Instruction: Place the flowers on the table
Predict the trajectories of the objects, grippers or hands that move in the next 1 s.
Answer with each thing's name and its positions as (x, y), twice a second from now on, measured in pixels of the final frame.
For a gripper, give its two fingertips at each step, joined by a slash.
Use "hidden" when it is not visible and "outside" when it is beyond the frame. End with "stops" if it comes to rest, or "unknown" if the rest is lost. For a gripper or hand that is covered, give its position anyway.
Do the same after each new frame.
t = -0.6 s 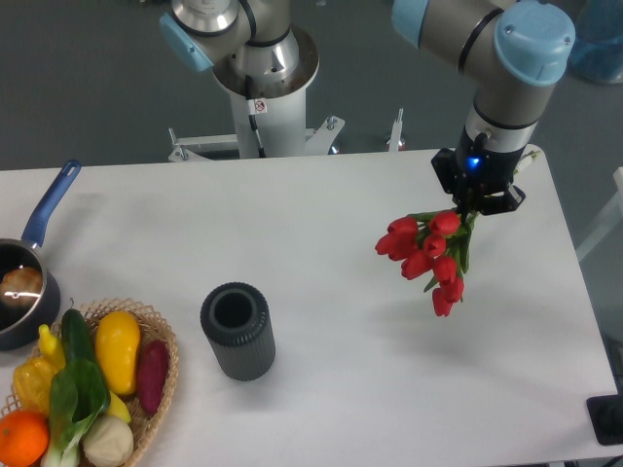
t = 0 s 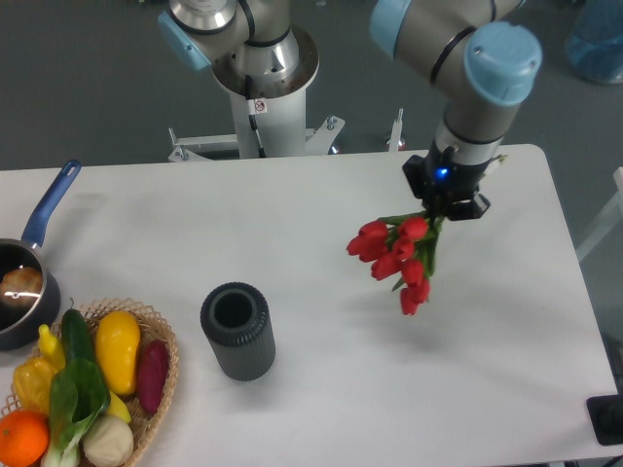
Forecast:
red tulip bouquet: (413, 239) (370, 254) (337, 298)
black robot gripper: (433, 212)/(443, 217) (388, 229)/(398, 233) (350, 246)/(376, 263)

